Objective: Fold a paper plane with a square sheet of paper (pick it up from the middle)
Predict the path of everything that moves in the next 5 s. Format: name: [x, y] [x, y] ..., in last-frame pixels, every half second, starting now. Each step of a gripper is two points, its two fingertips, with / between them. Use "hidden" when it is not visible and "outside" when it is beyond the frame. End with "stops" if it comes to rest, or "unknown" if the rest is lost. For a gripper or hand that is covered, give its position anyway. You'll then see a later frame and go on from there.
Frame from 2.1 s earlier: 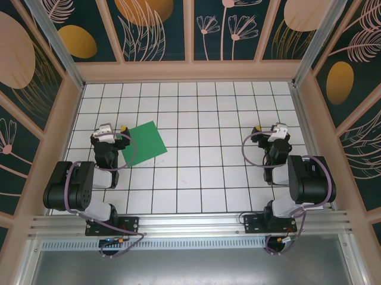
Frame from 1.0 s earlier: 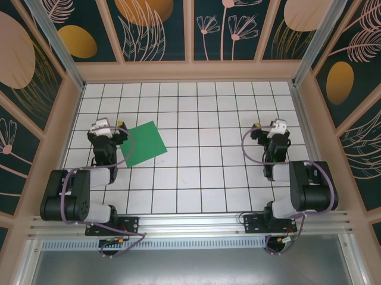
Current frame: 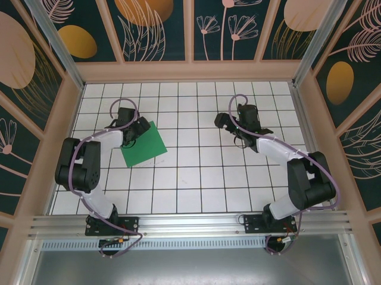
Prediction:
green square paper sheet: [142, 144] [156, 146] [180, 150] [191, 152] [200, 154] [211, 156] [212, 156] [210, 155] [207, 154] [200, 144] [203, 145]
robot's left gripper: [130, 137]/[144, 126] [140, 141]/[154, 129] [178, 144]/[191, 132] [157, 125]/[171, 112] [141, 130]/[157, 118] [137, 136]/[153, 124] [136, 136]/[152, 124] [136, 136]/[152, 124] [138, 136]/[154, 125] [147, 142]/[160, 132] [153, 142]/[164, 132]
robot's right gripper: [219, 119]/[236, 126] [220, 124]/[237, 132] [227, 131]/[242, 139] [188, 150]/[199, 152] [190, 154]/[201, 155] [204, 148]/[222, 148] [204, 157]/[223, 153] [205, 157]/[222, 153] [206, 154]/[216, 153] [194, 140]/[199, 142] [202, 143]/[211, 147]

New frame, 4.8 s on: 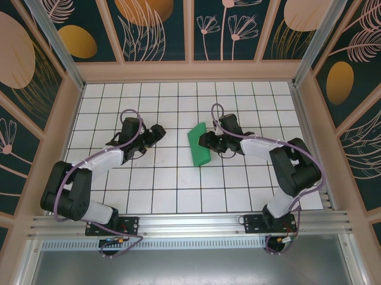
green square paper sheet: [201, 145] [207, 146] [211, 146] stops
robot's left gripper: [151, 142]/[163, 132] [159, 143]/[170, 134] [177, 143]/[186, 137] [187, 142]/[194, 137] [188, 142]/[195, 137] [191, 140]/[197, 136] [192, 140]/[197, 137] [195, 138]/[200, 135] [197, 140]/[201, 137] [200, 140]/[203, 138] [200, 141]/[203, 139]
robot's right gripper: [199, 143]/[206, 145] [207, 143]/[219, 147] [214, 142]/[225, 146] [215, 145]/[225, 149] [215, 146]/[225, 150] stops

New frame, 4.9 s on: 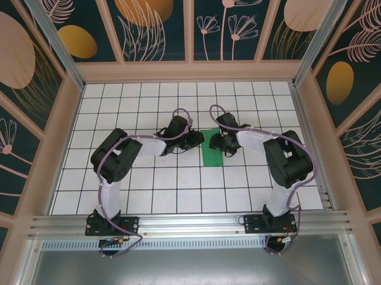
robot's right gripper: [214, 148]/[226, 151] [214, 148]/[226, 151] [214, 148]/[226, 151] [214, 149]/[226, 151] [214, 147]/[226, 150] [213, 138]/[222, 141] [211, 142]/[211, 142] [215, 145]/[215, 145] [226, 143]/[227, 143] [214, 140]/[214, 140] [222, 133]/[222, 133]

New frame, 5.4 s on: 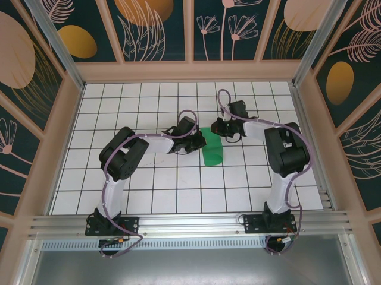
green square paper sheet: [212, 147] [212, 147] [212, 147] [212, 147] [212, 147] [212, 147] [212, 147] [212, 148] [211, 148] [206, 149] [199, 144]
robot's left gripper: [203, 145]/[203, 145] [203, 145]/[203, 145] [203, 145]/[203, 145] [203, 145]/[203, 145] [203, 145]/[203, 145] [202, 145]/[203, 145] [202, 145]/[203, 145] [202, 145]/[203, 145] [202, 145]/[203, 145] [197, 144]/[201, 143] [164, 134]/[172, 130]
robot's right gripper: [211, 130]/[212, 130] [222, 127]/[222, 128] [213, 138]/[213, 138] [216, 155]/[216, 155] [221, 157]/[221, 157] [218, 149]/[219, 149] [223, 158]/[224, 158] [217, 155]/[217, 156] [219, 163]/[220, 163] [214, 165]/[215, 166] [195, 156]/[195, 157]

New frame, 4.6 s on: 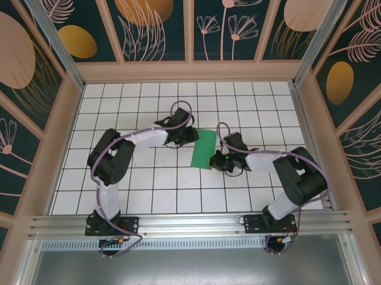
green square paper sheet: [204, 149] [196, 142] [197, 142] [198, 148] stops
robot's left gripper: [189, 139]/[195, 137] [163, 137]/[171, 133] [168, 141]/[175, 136] [178, 145]/[183, 142] [193, 156]/[193, 155] [196, 157]/[196, 157] [196, 159]/[196, 159] stops
robot's right gripper: [210, 165]/[210, 165] [192, 149]/[192, 149] [208, 129]/[208, 130] [214, 139]/[214, 139] [211, 145]/[211, 145] [202, 155]/[202, 155] stops

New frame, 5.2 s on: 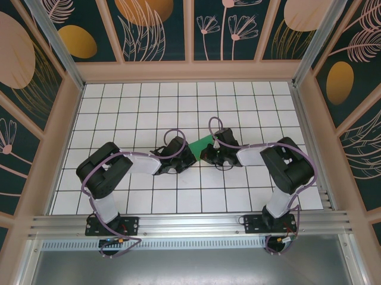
robot's left gripper: [194, 161]/[194, 161] [194, 161]/[194, 161] [194, 161]/[194, 161] [192, 158]/[192, 158] [193, 155]/[193, 155] [199, 154]/[199, 153] [193, 157]/[193, 157] [192, 157]/[192, 157] [187, 159]/[188, 159] [178, 162]/[179, 161] [167, 151]/[169, 149]
robot's right gripper: [201, 157]/[201, 157] [211, 152]/[211, 153] [227, 143]/[227, 143] [210, 149]/[210, 149] [209, 149]/[209, 149] [209, 150]/[209, 150] [208, 151]/[209, 151] [202, 151]/[202, 152] [203, 153]/[203, 153] [203, 153]/[203, 153] [205, 150]/[205, 150]

